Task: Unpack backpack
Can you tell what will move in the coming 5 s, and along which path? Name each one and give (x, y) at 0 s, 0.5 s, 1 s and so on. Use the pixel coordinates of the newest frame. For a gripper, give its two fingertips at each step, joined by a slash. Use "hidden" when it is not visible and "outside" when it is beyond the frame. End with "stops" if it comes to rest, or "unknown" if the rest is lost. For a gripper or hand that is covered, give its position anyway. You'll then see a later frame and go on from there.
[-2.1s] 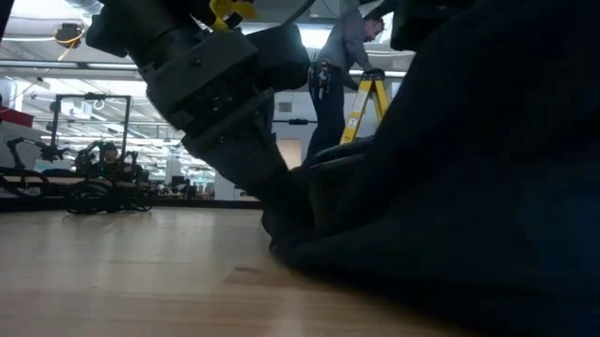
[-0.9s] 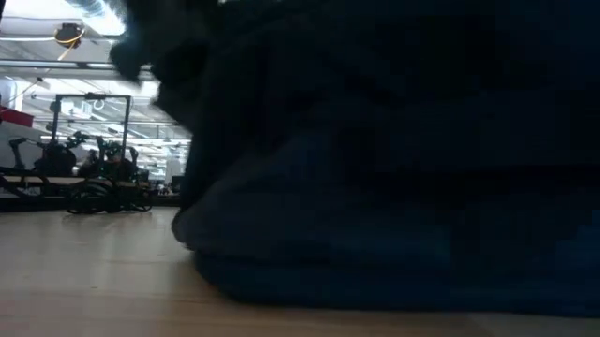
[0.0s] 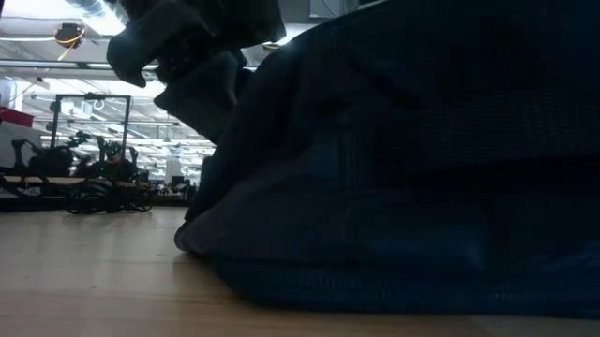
dark blue backpack: (403, 164) (403, 164) (403, 164) (402, 164) (399, 164) (394, 164) (392, 164) (392, 164) (392, 164) (386, 162) (382, 161)
left gripper: (258, 168)/(291, 161) (258, 178)/(295, 168) (258, 181)/(292, 171) (256, 183)/(289, 173) (253, 183)/(283, 173) (241, 163)/(273, 159) (234, 150)/(267, 149) (203, 147)/(250, 149) (194, 165)/(242, 158) (196, 178)/(232, 167) (192, 178)/(225, 168)

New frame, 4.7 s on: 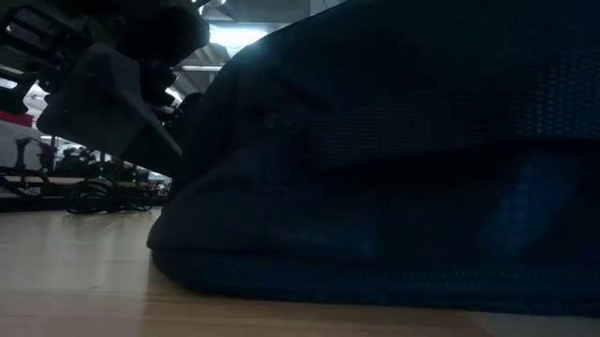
dark blue backpack: (382, 161) (382, 161) (386, 161) (398, 161) (409, 162) (417, 165) (423, 167) stops
black box with coloured marks: hidden hidden hidden hidden hidden hidden hidden (253, 126) (230, 83) (156, 52) (90, 55)
left gripper: (192, 178)/(225, 168) (192, 178)/(225, 168) (181, 174)/(220, 168) (169, 173)/(212, 170) (169, 181)/(210, 175) (178, 194)/(215, 182) (186, 174)/(221, 158) (192, 106)/(229, 84) outside outside outside
right gripper: outside outside outside (361, 159)/(384, 154) (355, 159)/(379, 154) (344, 159)/(368, 154) (328, 147)/(349, 147) (305, 115)/(321, 129) (273, 55)/(287, 82) (203, 21)/(219, 56) (137, 21)/(156, 56)

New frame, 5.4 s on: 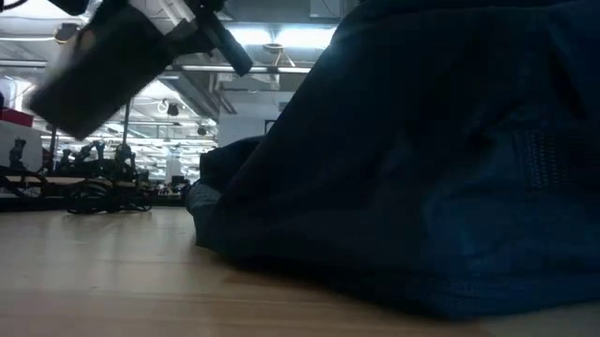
black box with coloured marks: (101, 73) (186, 117) (238, 133) (267, 145) hidden hidden hidden hidden hidden hidden hidden
left gripper: (77, 11)/(89, 0) (67, 34)/(84, 14) (86, 52)/(111, 17) (134, 64)/(157, 21) (199, 69)/(183, 44) (210, 73)/(196, 51) (211, 74)/(196, 51) (211, 74)/(196, 51) (211, 74)/(196, 51) (206, 82)/(190, 60) (197, 96)/(179, 73)
right gripper: (141, 28)/(159, 56) (192, 82)/(211, 105) (247, 114)/(263, 128) (288, 137)/(305, 145) (316, 164)/(335, 168) (325, 186)/(344, 186) (328, 192)/(353, 192) (327, 190)/(358, 190) (324, 188)/(360, 188) (314, 163)/(353, 161) (297, 124)/(339, 119)

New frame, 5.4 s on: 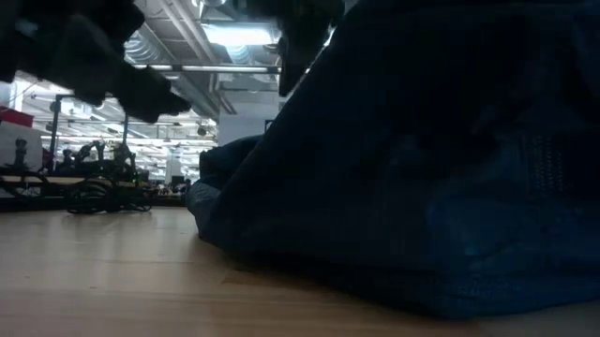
dark blue backpack: (427, 168) (427, 168) (431, 180) (436, 196) (435, 201) (432, 200) (431, 198) (431, 199) (431, 201) stops
left gripper: (190, 107)/(171, 84) (255, 131)/(236, 108) (318, 173)/(300, 161) (361, 203)/(343, 205) (371, 202)/(353, 207) (373, 206)/(356, 211) (371, 207)/(358, 213) (365, 214)/(363, 218) (365, 214)/(371, 221) (364, 215)/(380, 224) (363, 213)/(388, 226)
right gripper: (284, 92)/(328, 84) (349, 53)/(388, 51) (396, 82)/(431, 80) (417, 145)/(450, 139) (415, 179)/(448, 169) (407, 193)/(438, 183) (389, 197)/(417, 187) (371, 183)/(398, 174) (371, 162)/(393, 154) (372, 141)/(388, 133) (379, 133)/(392, 127)

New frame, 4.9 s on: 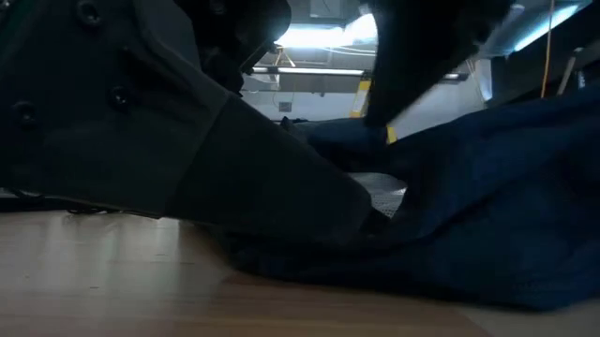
dark blue backpack: (431, 204) (431, 208) (428, 209) (418, 200) (416, 173) (412, 147) (394, 162) (384, 185) (384, 186) stops
left gripper: (363, 215)/(386, 227) (365, 204)/(394, 224) (366, 197)/(400, 224) (363, 197)/(401, 227) (359, 196)/(397, 229) (334, 167)/(363, 195) (300, 113)/(316, 120) (305, 97)/(323, 81) (333, 133)/(347, 126) (370, 106)/(366, 130) (371, 143)/(362, 158)
right gripper: (373, 124)/(384, 117) (404, 172)/(422, 167) (426, 216)/(447, 212) (435, 229)/(454, 225) (441, 163)/(459, 158) (448, 92)/(467, 87) (473, 133)/(492, 128) (502, 192)/(520, 187) (502, 192)/(520, 187) (501, 191)/(519, 186) (490, 183)/(509, 177)

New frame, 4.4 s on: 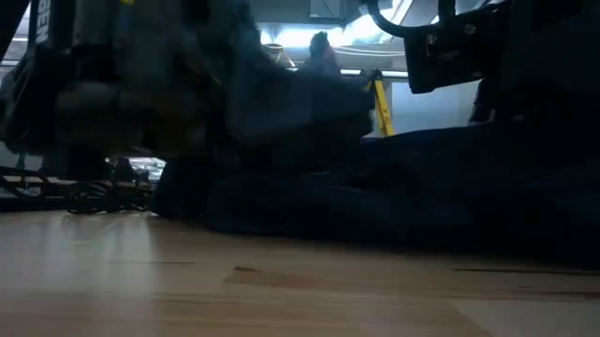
dark blue backpack: (384, 189) (384, 189) (396, 191) (398, 192) (391, 199) (389, 204) (386, 203) (383, 202) stops
left gripper: (370, 101)/(367, 126) (370, 126)/(361, 145) (373, 208)/(365, 208) (375, 225)/(367, 220) (368, 221)/(360, 216) (364, 220)/(357, 215) (361, 221)/(354, 216) (358, 222)/(350, 217) (354, 223)/(347, 217) stops
right gripper: (502, 192)/(520, 187) (497, 187)/(516, 183) (462, 164)/(484, 155) (387, 191)/(418, 176) (397, 208)/(448, 201) (384, 214)/(444, 210) (389, 219)/(446, 216) (401, 224)/(453, 223) (412, 229)/(459, 229) (397, 233)/(437, 233) (382, 234)/(416, 234)

